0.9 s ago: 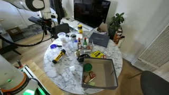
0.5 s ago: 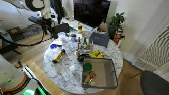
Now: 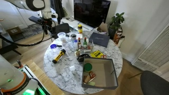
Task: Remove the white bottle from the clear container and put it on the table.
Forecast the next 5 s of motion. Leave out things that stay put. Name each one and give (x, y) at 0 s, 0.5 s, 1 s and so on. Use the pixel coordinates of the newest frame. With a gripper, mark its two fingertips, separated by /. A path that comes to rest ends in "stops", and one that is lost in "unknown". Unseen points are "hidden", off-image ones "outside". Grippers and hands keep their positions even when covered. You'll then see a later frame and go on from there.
white bottle with blue cap: (76, 45) (76, 45) (76, 45) (76, 45) (76, 45) (76, 45) (76, 45) (76, 45) (75, 41) (75, 37) (76, 33)
gripper: (54, 37)/(47, 35) (65, 38)/(60, 34) (71, 40)/(68, 36) (75, 42)/(73, 38) (76, 42)/(75, 38) (77, 43)/(76, 40) (77, 43)/(76, 41) (76, 42)/(76, 40) (76, 38)/(75, 37) (74, 33)/(74, 31) (75, 29)/(75, 27)

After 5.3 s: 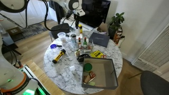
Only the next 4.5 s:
white bottle with blue cap: (77, 31) (79, 33) (80, 34) (80, 34) (81, 36) (82, 37) (82, 39) stops
gripper: (78, 29)/(78, 27) (79, 30)/(81, 28) (80, 31)/(81, 30) (80, 31)/(81, 30) (81, 33)/(83, 32) (81, 36)/(84, 36) (81, 38)/(84, 37) (81, 36)/(85, 35) (79, 31)/(84, 29) (75, 32)/(79, 29)

